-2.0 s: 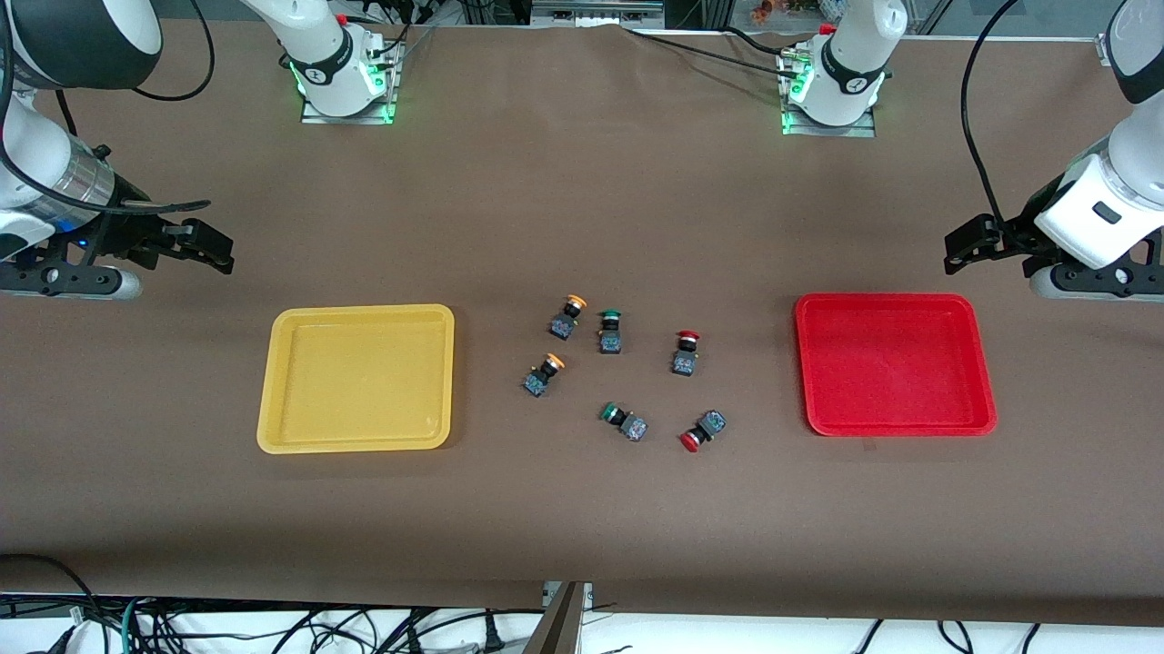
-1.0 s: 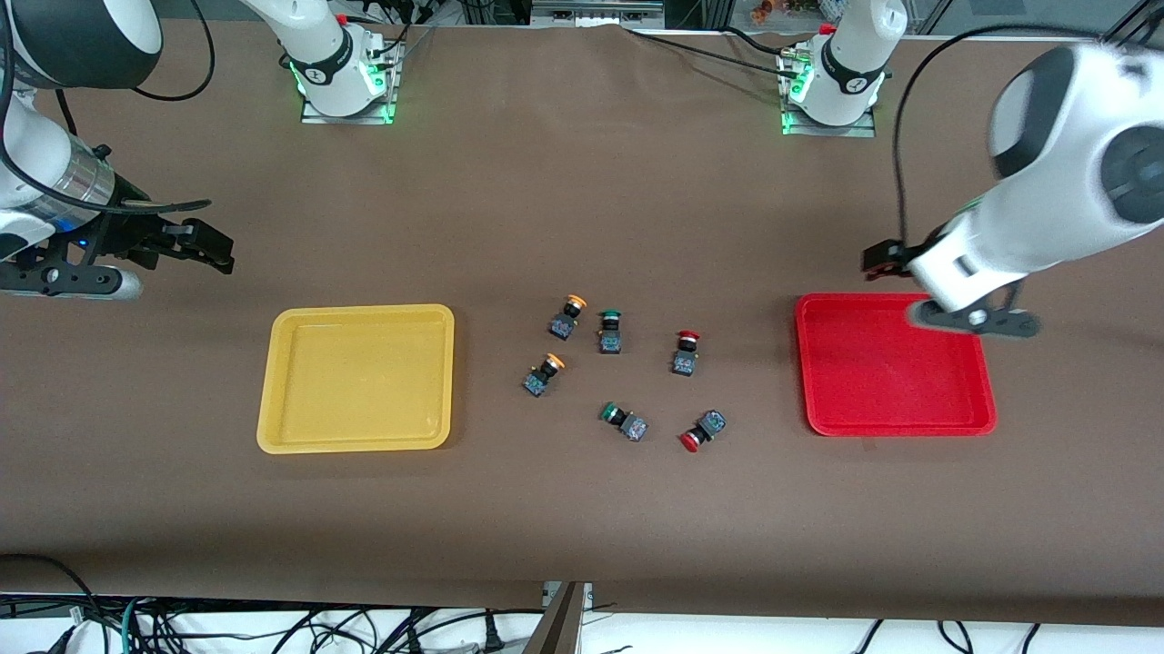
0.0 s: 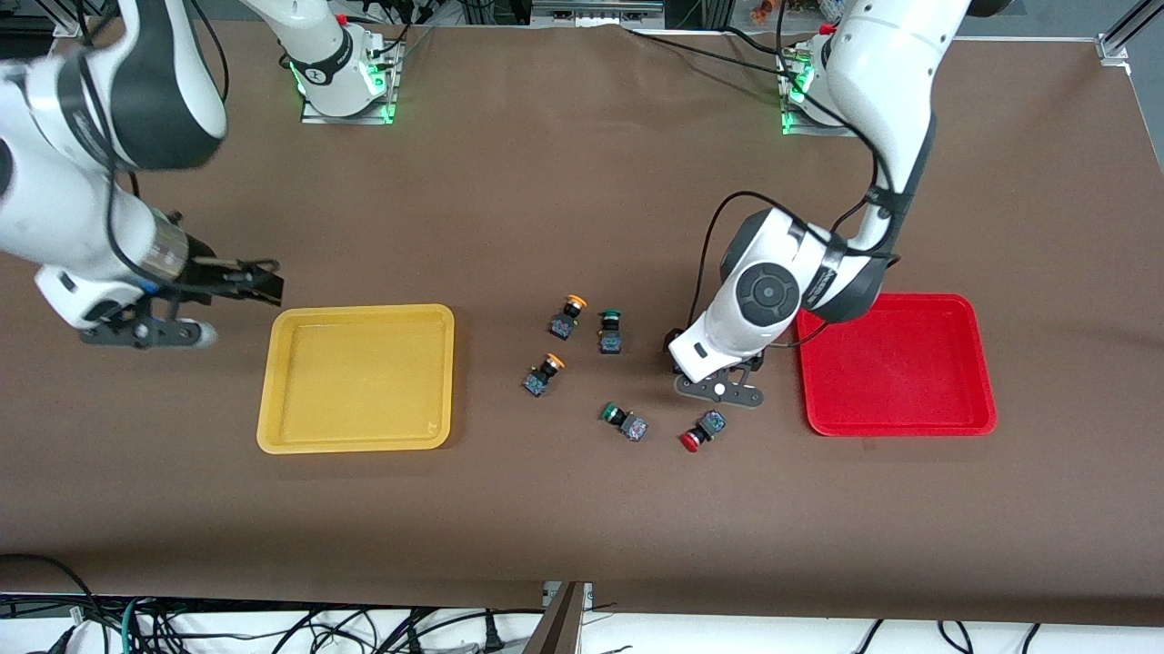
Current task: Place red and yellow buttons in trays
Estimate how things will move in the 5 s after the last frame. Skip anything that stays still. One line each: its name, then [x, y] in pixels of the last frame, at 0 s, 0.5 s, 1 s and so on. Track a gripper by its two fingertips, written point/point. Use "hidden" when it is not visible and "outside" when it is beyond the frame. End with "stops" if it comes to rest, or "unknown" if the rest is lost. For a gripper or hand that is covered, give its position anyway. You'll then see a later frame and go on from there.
yellow push button: [542, 374] [542, 374] [542, 374] [537, 374] [486, 377] [435, 379] [385, 381] [381, 373] stops
robot's left gripper: [678, 354]/[728, 364] [645, 348]/[691, 357] [656, 347]/[687, 352] [692, 360]/[713, 365] [812, 356]/[832, 368] [839, 356]/[855, 373] [835, 361]/[856, 388] [772, 367]/[805, 412] [708, 404]/[742, 443] [690, 408]/[723, 445] [694, 421]/[708, 438]
robot's right gripper: [214, 300]/[278, 301] [332, 336]/[386, 343] [460, 375]/[499, 398] [514, 361]/[546, 390] [532, 361]/[558, 382] [502, 369]/[519, 380] [373, 374]/[395, 380] [362, 359]/[400, 370] [427, 338]/[464, 360] [523, 318]/[556, 342] [555, 307]/[588, 328]

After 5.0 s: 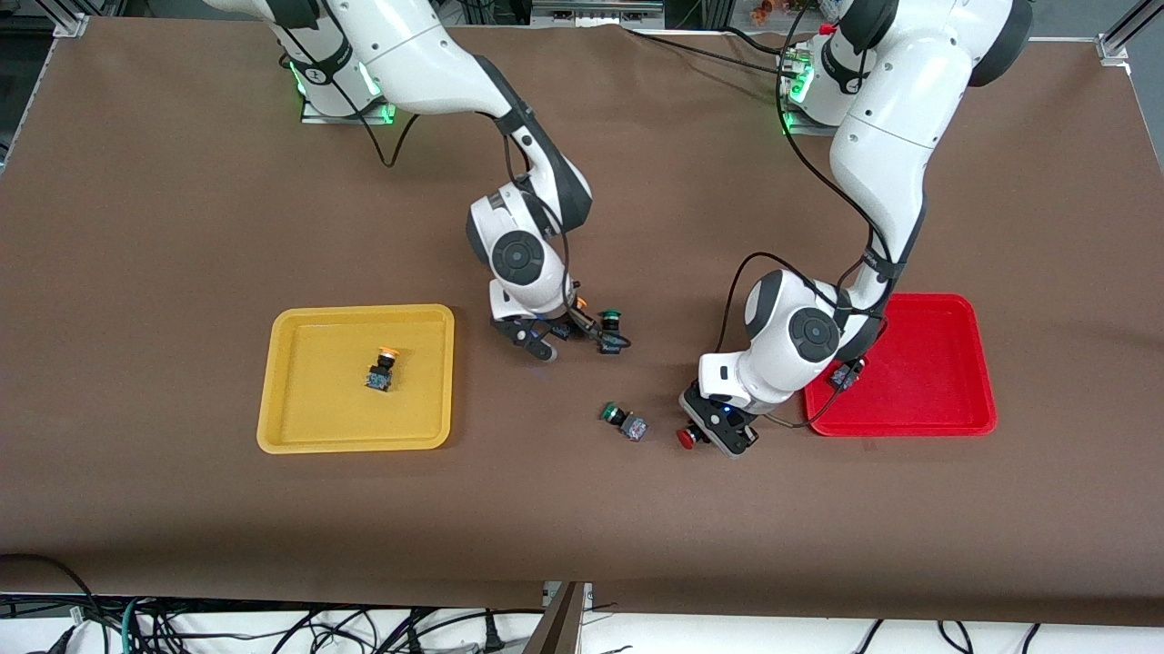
yellow push button: [567, 318] hidden hidden [414, 363] stops
red push button: [700, 429] hidden hidden hidden hidden [900, 392] stops
robot's left gripper: [693, 421]/[708, 437] [767, 394]/[781, 412] [873, 381]/[886, 400] [907, 381]/[918, 401] [897, 380]/[909, 405] [911, 362]/[932, 411] [879, 306]/[928, 345] [847, 301]/[904, 324] [898, 302]/[965, 322] [942, 278]/[1010, 283] [927, 232]/[998, 235]
robot's right gripper: [554, 307]/[586, 329] [559, 314]/[575, 324] [467, 330]/[487, 338] [406, 349]/[426, 355] [396, 354]/[436, 369] [378, 346]/[427, 361] [308, 292]/[366, 302] [250, 253]/[314, 257] [173, 230]/[238, 231] [164, 220]/[231, 221] [152, 229]/[221, 229]

